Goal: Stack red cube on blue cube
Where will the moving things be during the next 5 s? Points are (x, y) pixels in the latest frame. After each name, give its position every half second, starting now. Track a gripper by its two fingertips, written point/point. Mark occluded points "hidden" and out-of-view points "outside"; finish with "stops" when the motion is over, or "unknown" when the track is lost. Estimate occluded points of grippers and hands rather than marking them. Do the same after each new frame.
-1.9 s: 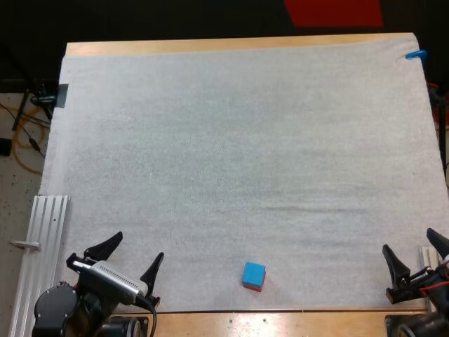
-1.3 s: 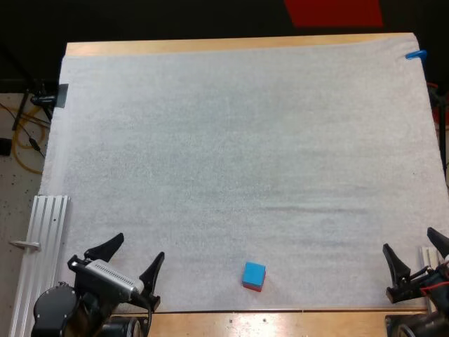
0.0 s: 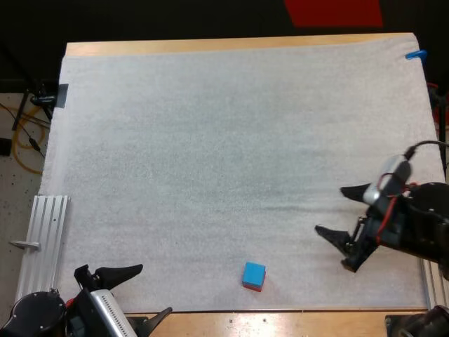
blue cube: (254, 275) (254, 275) (254, 275) (254, 275) (254, 275) hidden (259, 177) (255, 155) (256, 152) stops
robot's right gripper: (342, 218)/(321, 204) (303, 246)/(273, 241) (274, 272)/(241, 268) (268, 266)/(234, 261) (264, 270)/(239, 267) (250, 231)/(230, 225) (268, 177)/(251, 166) (263, 162)/(242, 148) (271, 165)/(245, 149) (279, 237)/(246, 228) (272, 268)/(239, 262)

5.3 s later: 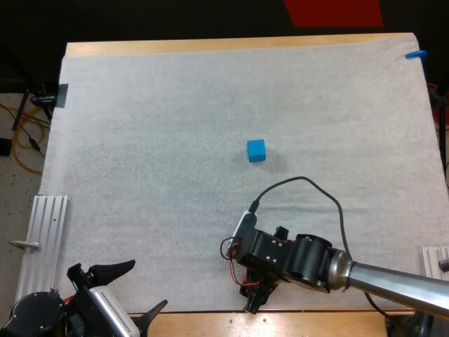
robot's left gripper: (144, 299)/(149, 269) (145, 300)/(150, 270) (145, 300)/(150, 270) (145, 300)/(150, 270) (146, 288)/(146, 258) (151, 278)/(154, 244) stops
robot's right gripper: (267, 273)/(235, 268) (267, 277)/(235, 274) (264, 278)/(244, 276) (256, 230)/(236, 224) (261, 162)/(243, 151) (258, 147)/(245, 133) (260, 145)/(251, 128) (259, 144)/(251, 126) (258, 147)/(250, 129) (260, 151)/(250, 131) (263, 149)/(249, 124)

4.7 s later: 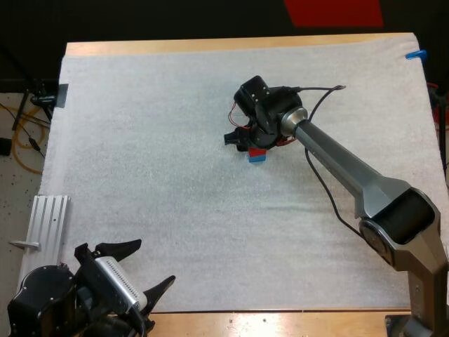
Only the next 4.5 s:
robot's left gripper: (152, 278)/(155, 245) (154, 266)/(155, 235) (163, 176)/(157, 145) (155, 158)/(144, 128) (141, 177)/(130, 148) (108, 273)/(89, 261) (117, 310)/(108, 287) (132, 281)/(125, 257) (146, 271)/(141, 244) (146, 271)/(142, 243)
robot's right gripper: (261, 153)/(249, 129) (267, 124)/(251, 97) (306, 75)/(293, 42) (415, 104)/(411, 70) outside outside outside outside (431, 256)/(429, 234) (424, 250)/(422, 228)

